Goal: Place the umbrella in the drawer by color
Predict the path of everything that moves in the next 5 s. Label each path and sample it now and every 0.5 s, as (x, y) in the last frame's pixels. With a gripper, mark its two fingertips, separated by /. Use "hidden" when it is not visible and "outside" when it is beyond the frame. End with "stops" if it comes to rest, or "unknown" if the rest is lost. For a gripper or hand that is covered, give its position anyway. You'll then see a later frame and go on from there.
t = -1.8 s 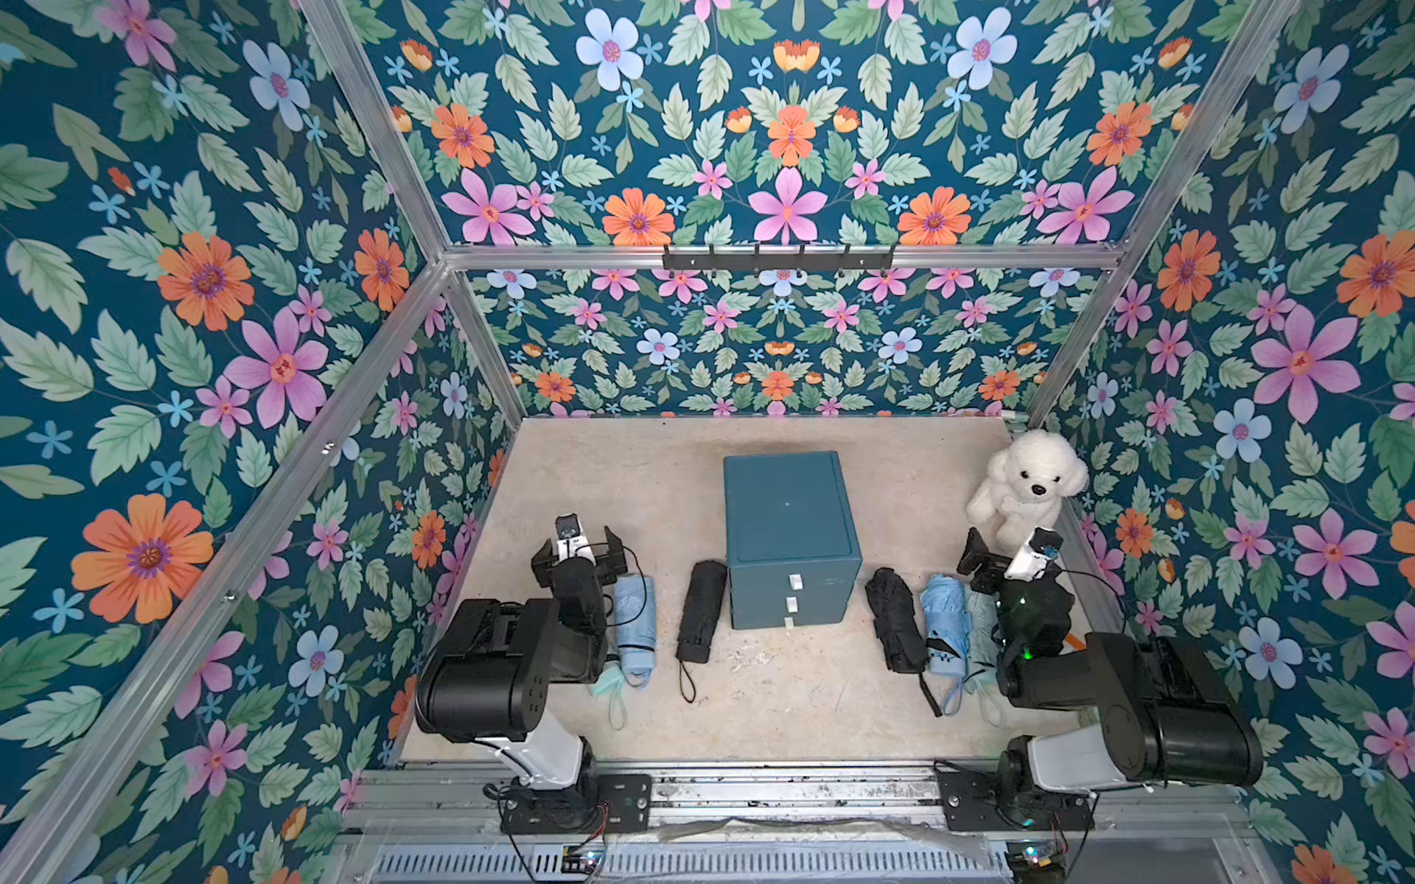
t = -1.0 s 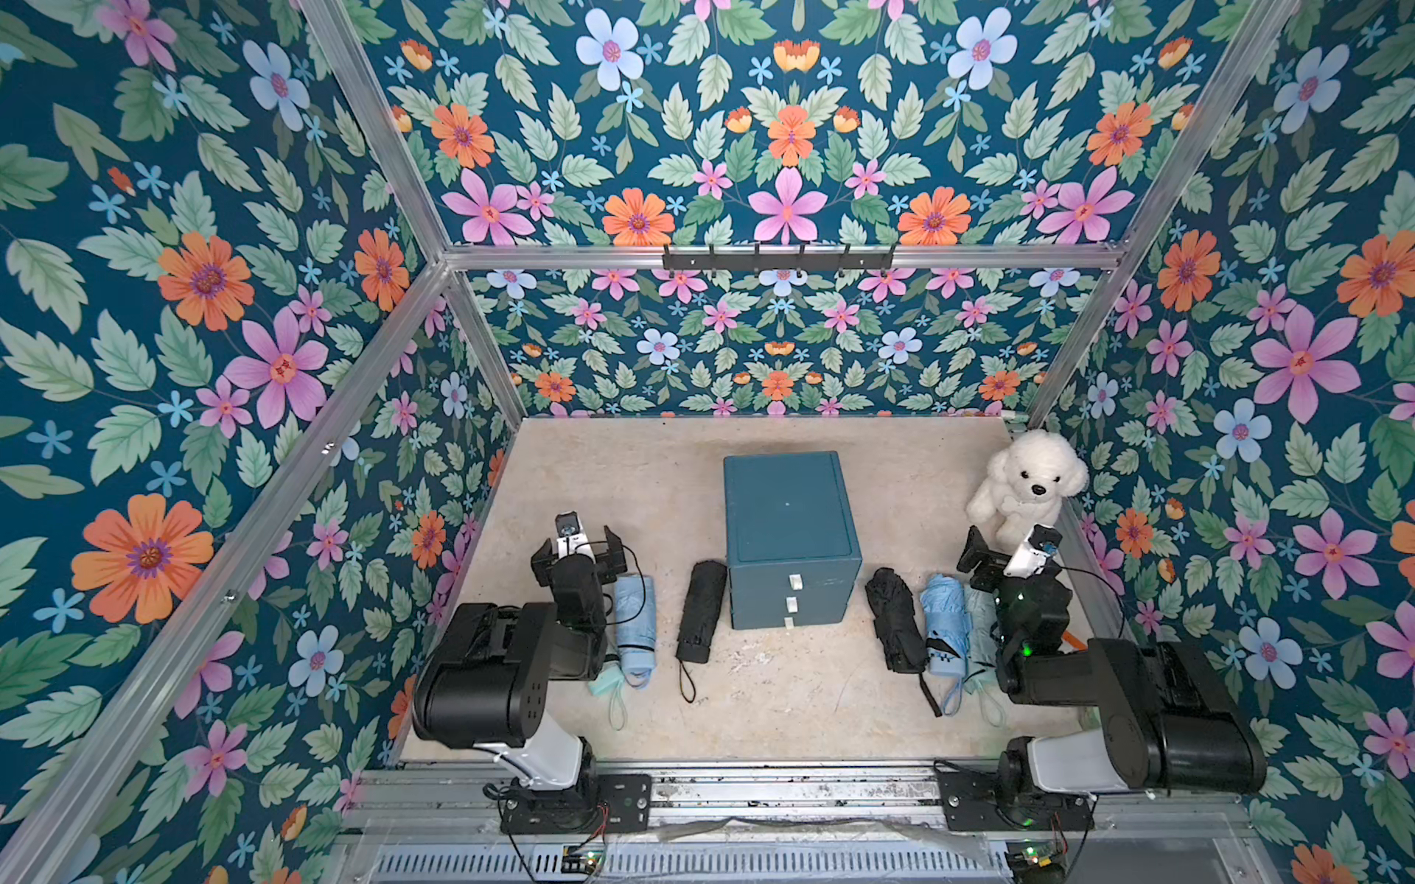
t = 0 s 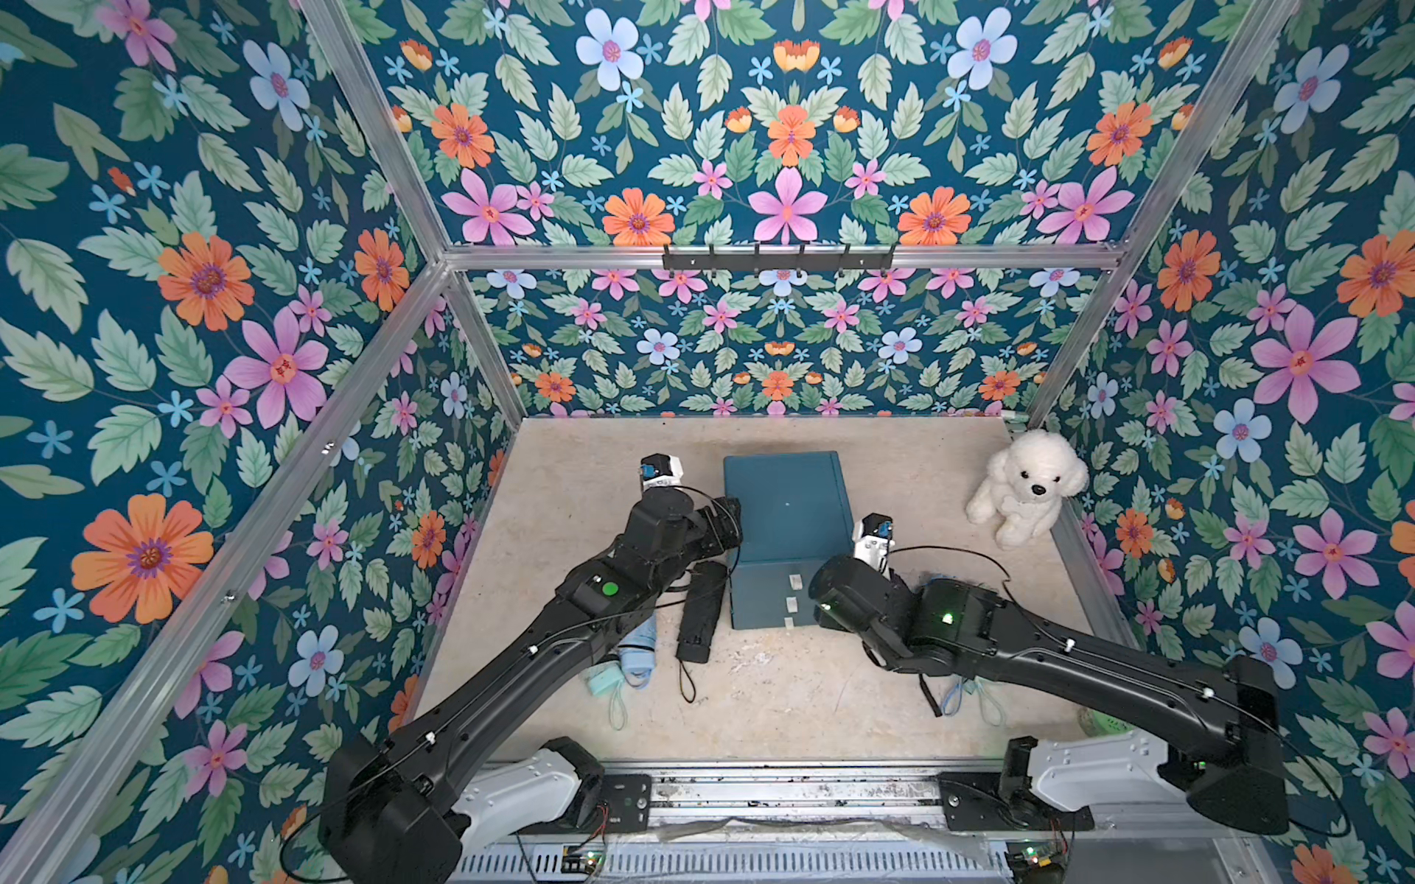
loosely folded black umbrella: (895, 621) (895, 621) (895, 621) (895, 621) (895, 621) (895, 621) (895, 621) (895, 621) (899, 616) (862, 606) (787, 595)
teal top drawer: (792, 522) (792, 522) (790, 520) (791, 537) (792, 562) (794, 586) (796, 610) stops
robot's left gripper: (689, 515)/(737, 502) (707, 527)/(747, 519) (713, 520)/(744, 514) (718, 521)/(743, 514) (718, 520)/(739, 510) (718, 521)/(738, 510) (706, 521)/(733, 508) (695, 528)/(726, 516) (696, 548)/(728, 538) stops
robot's right gripper: (816, 585)/(849, 590) (790, 573)/(816, 577) (790, 573)/(791, 573) (791, 588)/(794, 588) (797, 662)/(799, 662) (788, 683)/(815, 681) (839, 622)/(881, 628) (901, 629)/(940, 641) (885, 636)/(909, 642) (917, 566)/(926, 569) (783, 603)/(792, 603)

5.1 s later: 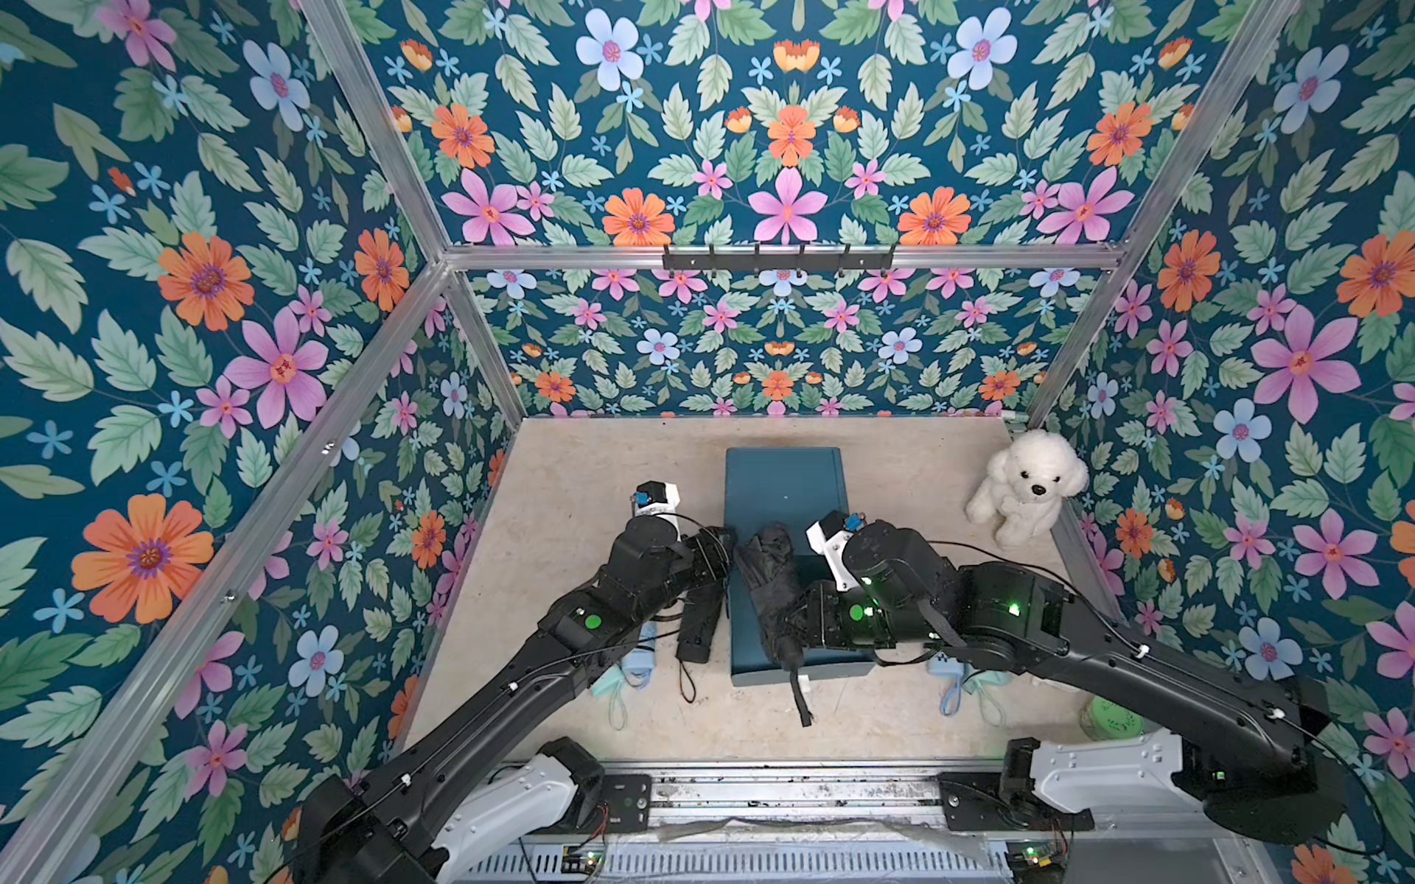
robot's left gripper: (701, 541)/(734, 531) (703, 545)/(735, 535) (706, 543)/(737, 534) (707, 532)/(742, 522) (708, 535)/(741, 525) (711, 534)/(744, 524) (712, 533)/(743, 523) (712, 532)/(743, 523) (707, 527)/(738, 518) (689, 532)/(721, 522) (682, 515)/(721, 501)
robot's right gripper: (777, 621)/(786, 621) (782, 622)/(789, 627) (765, 617)/(771, 622) (762, 614)/(768, 620) (751, 603)/(756, 609) (762, 619)/(767, 626) (749, 588)/(754, 595) (745, 562)/(782, 597) (783, 555)/(802, 562) (834, 534)/(859, 539) (844, 559)/(872, 566)

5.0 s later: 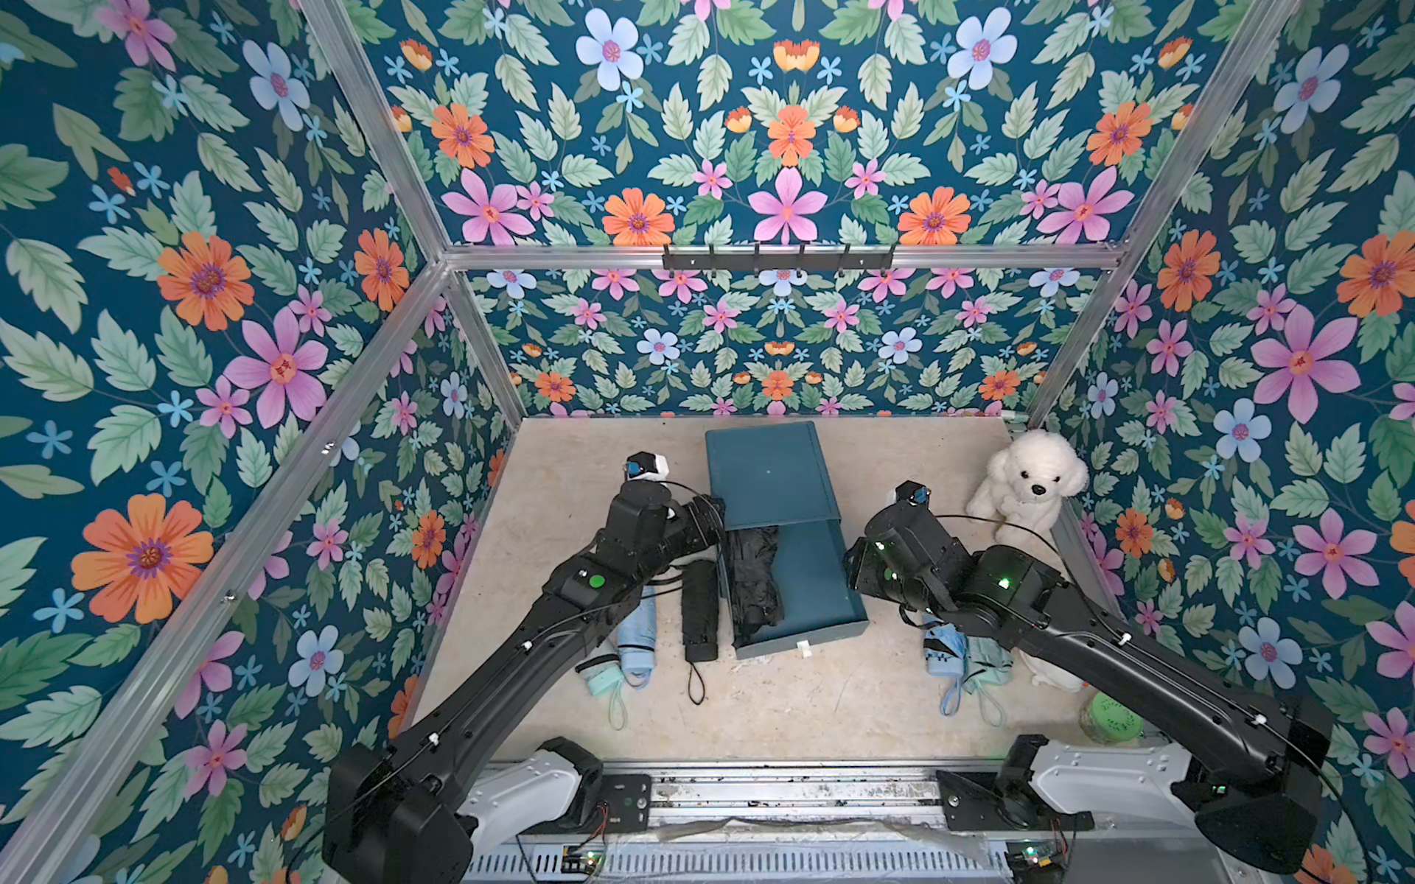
tightly rolled black umbrella: (701, 610) (701, 610) (701, 610) (701, 610) (701, 610) (701, 610) (685, 599) (674, 535) (677, 516) stops
robot's left gripper: (682, 515)/(721, 501) (704, 494)/(736, 485) (714, 491)/(741, 484) (656, 533)/(687, 522) (675, 596)/(704, 583) (685, 602)/(698, 597) (675, 589)/(677, 588) (664, 515)/(666, 514) (672, 500)/(674, 499) stops
robot's right gripper: (844, 559)/(872, 566) (839, 569)/(866, 577) (825, 571)/(852, 578) (864, 551)/(891, 560) (866, 551)/(891, 560) (862, 550)/(887, 559) (847, 550)/(871, 558) (729, 546)/(765, 547) (689, 517)/(722, 520) (674, 521)/(693, 522) (683, 517)/(699, 520)

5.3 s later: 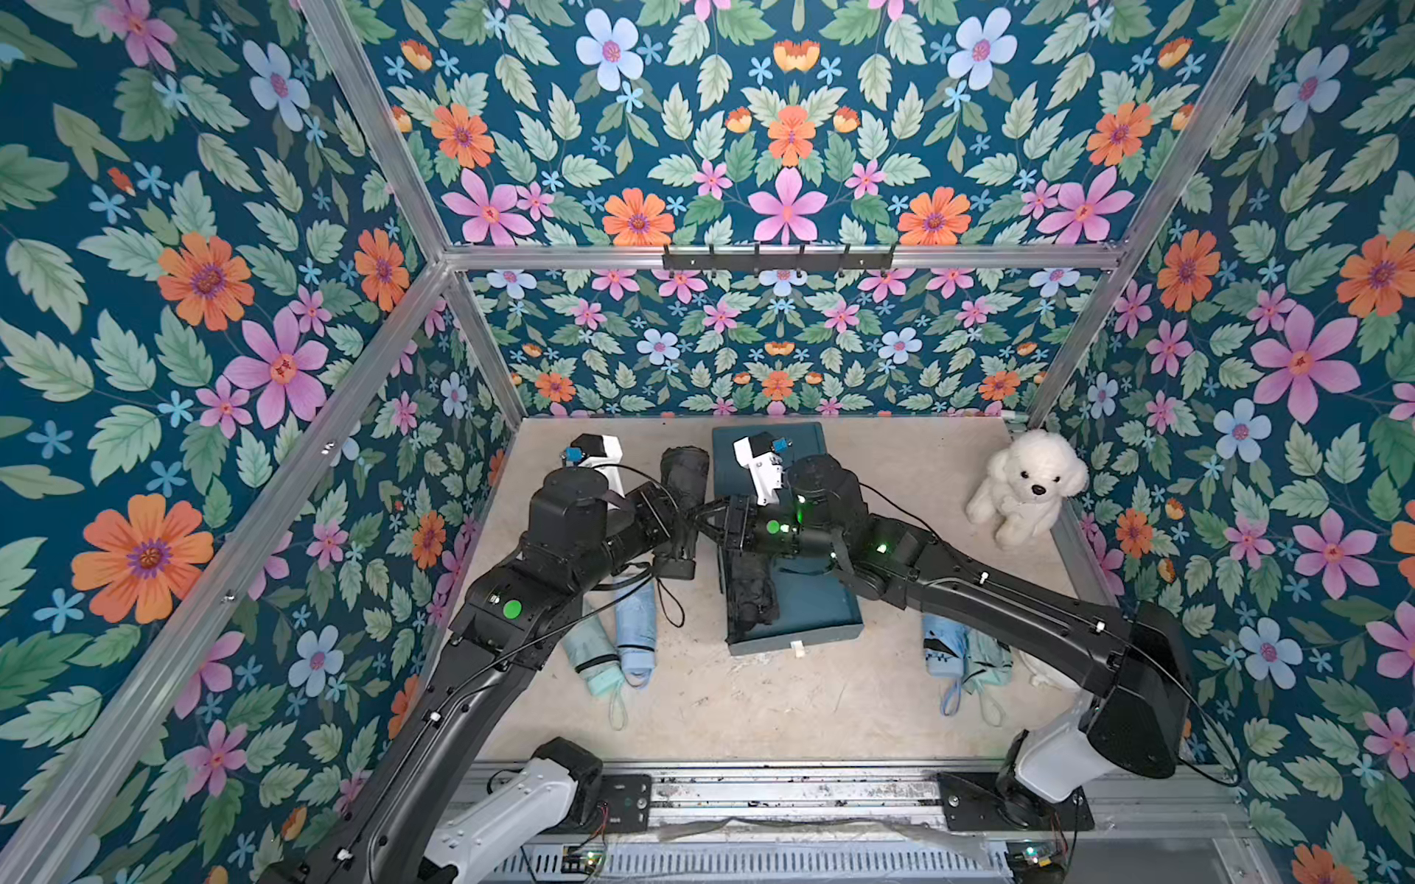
tightly rolled black umbrella: (681, 511) (710, 504) (784, 570) (797, 587) (794, 573) (802, 570) (791, 566) stops
robot's left gripper: (680, 494)/(681, 493) (675, 498)/(705, 481) (691, 493)/(724, 478) (699, 506)/(731, 494) (707, 500)/(729, 493) stops
robot's right gripper: (687, 515)/(695, 517) (718, 508)/(720, 509) (802, 567)/(804, 568) (808, 586)/(811, 588) (804, 565)/(806, 567) (810, 551)/(832, 562) (807, 550)/(809, 550) (796, 542)/(815, 543) (766, 590)/(778, 588) (715, 601)/(716, 600) (712, 625)/(714, 624)

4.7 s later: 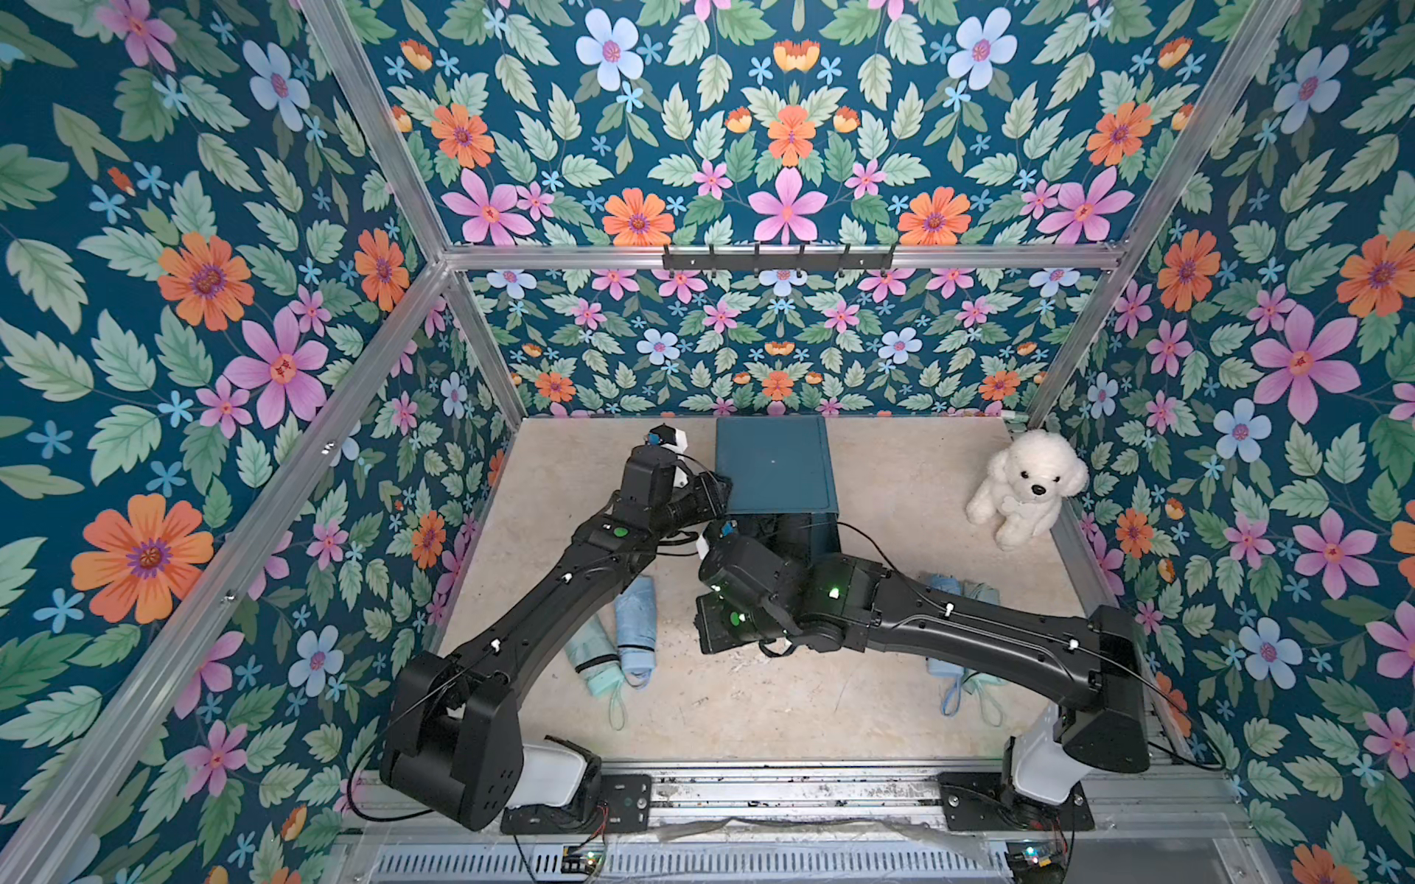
loosely folded black umbrella: (745, 566) (745, 566) (745, 566) (745, 566) (745, 566) (745, 566) (742, 557) (741, 524) (741, 495) hidden hidden
tightly rolled black umbrella: (787, 566) (787, 566) (787, 566) (787, 566) (787, 566) (787, 566) (785, 557) (783, 524) (783, 495) hidden hidden
teal top drawer: (783, 572) (783, 572) (783, 572) (783, 572) (783, 572) (783, 572) (779, 564) (777, 532) (776, 503) (776, 483) (774, 475)
robot's right gripper: (700, 619)/(701, 619) (719, 620)/(721, 619) (745, 610)/(747, 609) (756, 651)/(785, 642) (769, 649)/(799, 644) (772, 634)/(792, 633) (783, 623)/(785, 623) (776, 590)/(791, 591) (780, 555)/(796, 557) (781, 531)/(788, 531) (777, 528)/(794, 530)

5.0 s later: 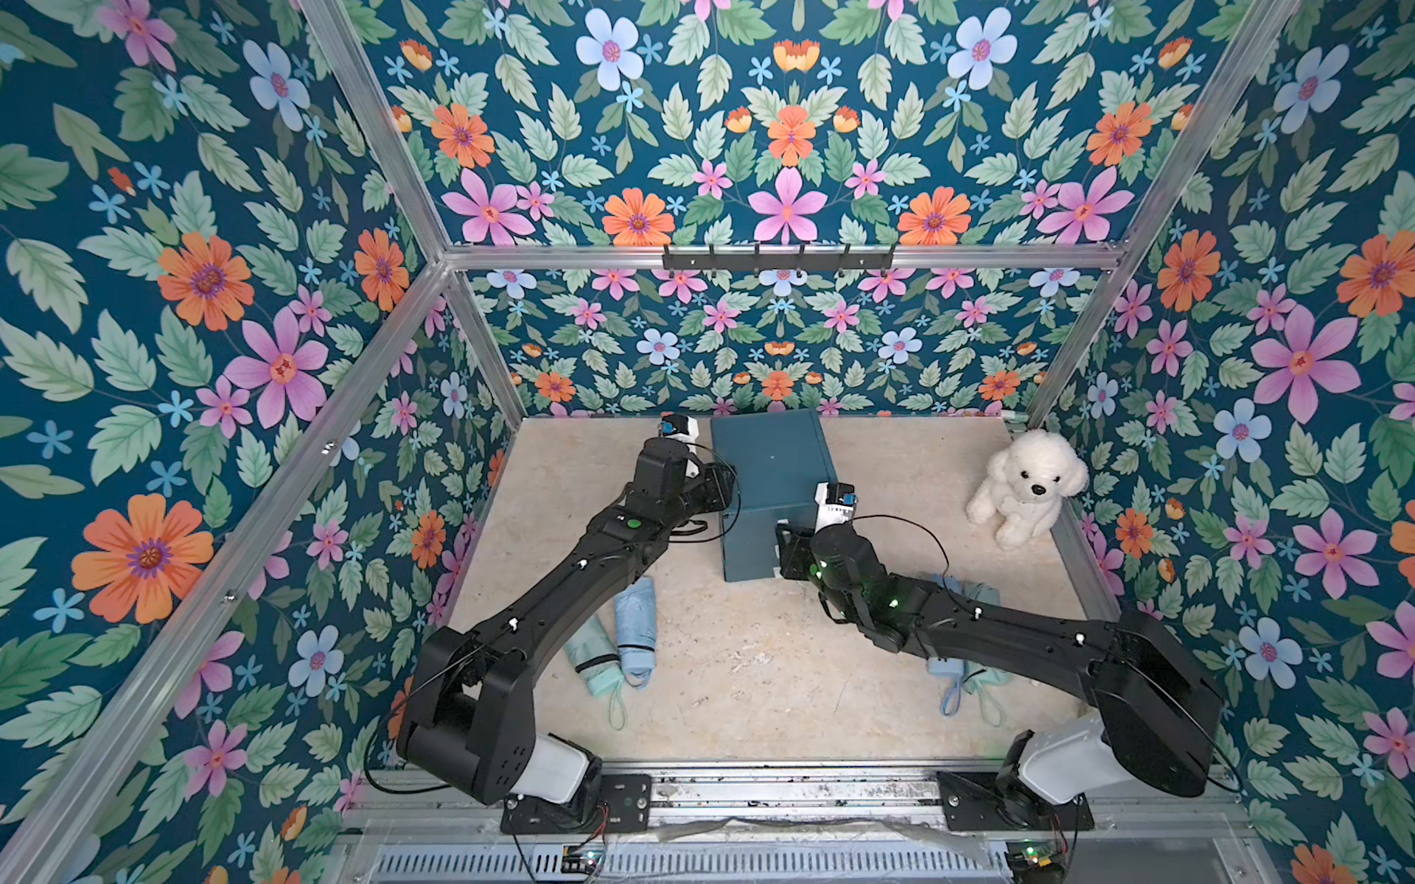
teal middle drawer: (774, 502) (774, 502) (774, 502) (774, 500) (775, 510) (778, 542) (781, 573) (781, 587) stops
robot's left gripper: (715, 477)/(734, 474) (715, 478)/(736, 475) (715, 479)/(736, 476) (714, 480)/(735, 477) (714, 481)/(735, 477) (712, 483)/(737, 479) (714, 484)/(738, 479) (715, 484)/(739, 479) (715, 483)/(739, 477) (703, 484)/(730, 478) (664, 534)/(693, 527)
robot's right gripper: (777, 528)/(794, 530) (786, 540)/(801, 548) (777, 551)/(787, 560) (782, 547)/(788, 553) (784, 551)/(786, 552) (774, 587)/(775, 588) (790, 636)/(791, 637) (781, 653)/(783, 653) (790, 652)/(810, 656) (903, 605)/(935, 620) (938, 636)/(961, 650)

